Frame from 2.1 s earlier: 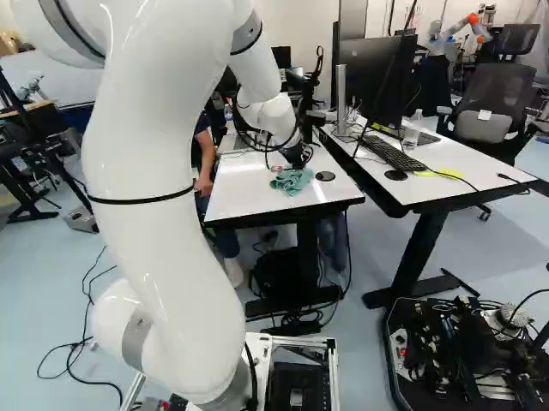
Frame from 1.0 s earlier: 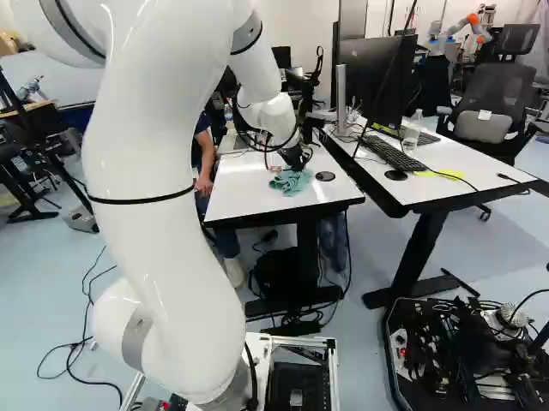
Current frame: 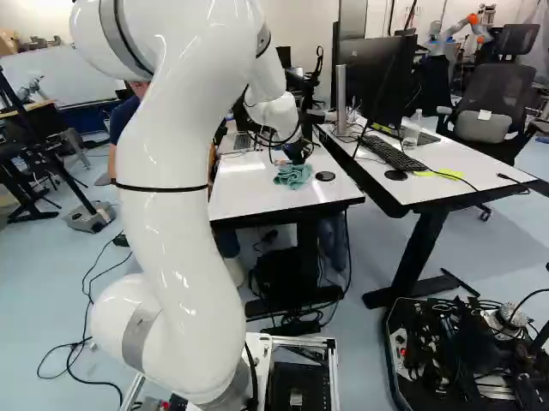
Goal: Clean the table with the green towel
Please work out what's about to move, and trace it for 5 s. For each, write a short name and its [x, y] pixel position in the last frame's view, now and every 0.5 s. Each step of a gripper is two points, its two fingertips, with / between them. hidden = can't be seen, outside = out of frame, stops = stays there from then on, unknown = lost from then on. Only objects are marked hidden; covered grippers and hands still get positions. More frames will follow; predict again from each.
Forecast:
green towel: [293, 176] [293, 174] [291, 176] [287, 180] [283, 185] [278, 188] [277, 185] [277, 183] [278, 177] [279, 171] [278, 167]
robot's right gripper: [302, 169]/[303, 169] [302, 167]/[303, 167] [300, 169]/[301, 169] [297, 174]/[298, 175] [294, 181]/[295, 181] [284, 183]/[285, 183] [283, 175]/[284, 176] [282, 168]/[283, 169] [283, 163]/[284, 163] [281, 158]/[282, 158] [278, 153]/[279, 153]

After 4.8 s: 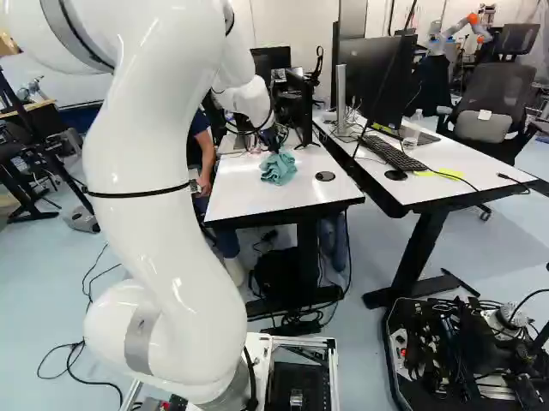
robot's right gripper: [279, 154]/[280, 154] [276, 150]/[277, 150] [275, 152]/[276, 152] [276, 158]/[277, 158] [275, 160]/[276, 160] [275, 162]/[276, 162] [276, 159]/[277, 159] [274, 154]/[275, 154] [272, 157]/[273, 157] [269, 161]/[270, 162] [275, 164]/[276, 164]

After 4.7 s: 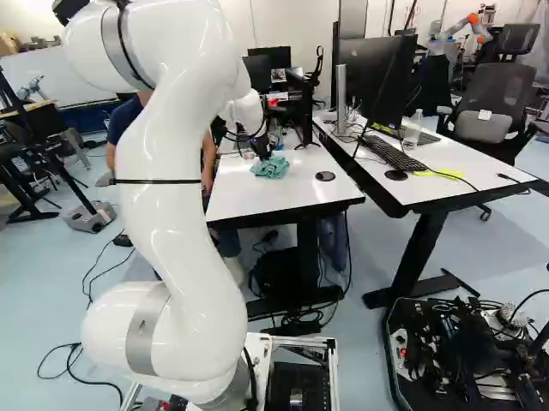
green towel: [270, 167] [273, 165] [275, 164] [275, 164] [274, 168] [272, 173] [270, 178] [269, 179] [269, 179] [269, 179] [266, 176]
robot's right gripper: [269, 163]/[270, 163] [278, 163]/[279, 164] [279, 159]/[280, 159] [271, 159]/[272, 160] [269, 164]/[270, 164] [267, 168]/[268, 168] [263, 173]/[265, 173] [263, 174]/[264, 174] [263, 174]/[264, 174] [263, 173]/[264, 174] [263, 164]/[264, 164]

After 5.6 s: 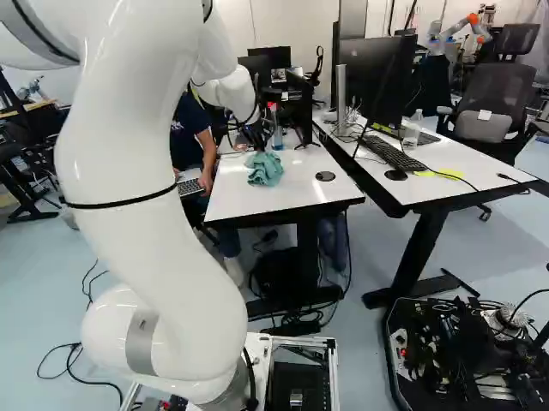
green towel: [264, 168] [271, 163] [273, 159] [274, 158] [274, 161] [274, 163] [274, 164] [275, 162] [276, 161] [273, 161] [269, 164]
robot's right gripper: [265, 153]/[266, 153] [271, 149]/[272, 149] [274, 145]/[275, 145] [275, 147]/[276, 147] [276, 154]/[277, 154] [275, 157]/[276, 157] [274, 161]/[275, 161] [274, 161]/[275, 161] [277, 156]/[277, 157] [270, 157]/[271, 157] [264, 161]/[265, 161]

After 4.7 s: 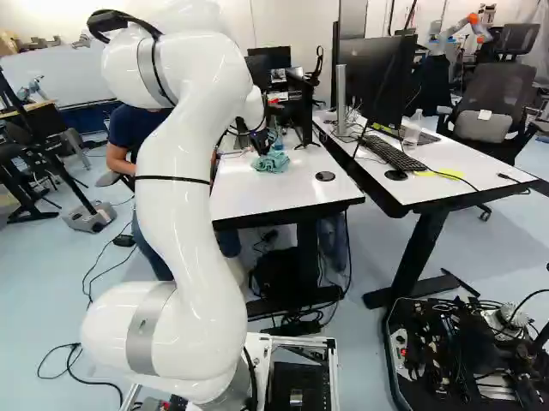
green towel: [271, 162] [268, 166] [273, 168] [278, 167] [275, 165] [272, 164] [267, 168] [259, 171] [256, 177] [259, 182] [259, 181]
robot's right gripper: [267, 158]/[268, 158] [264, 163]/[265, 163] [273, 165]/[274, 165] [280, 161]/[281, 162] [278, 157]/[279, 157] [269, 159]/[270, 159] [262, 162]/[263, 163] [255, 161]/[256, 161] [253, 166]/[254, 166] [257, 169]/[259, 170] [258, 169]/[259, 170]

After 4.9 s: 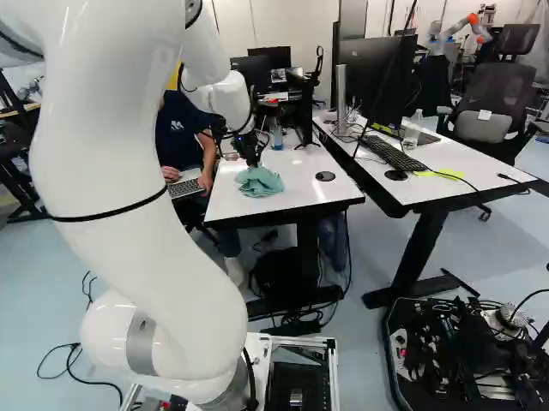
green towel: [259, 182] [261, 178] [265, 174] [269, 170] [272, 167] [273, 165] [274, 165] [274, 163] [271, 160] [272, 164] [276, 165]
robot's right gripper: [258, 169]/[259, 170] [262, 166]/[263, 167] [268, 162]/[269, 162] [273, 157]/[274, 158] [275, 153]/[276, 153] [276, 156]/[277, 156] [276, 162]/[277, 162] [277, 159]/[278, 159] [271, 157]/[272, 157] [270, 161]/[271, 162] [280, 163]/[281, 163]

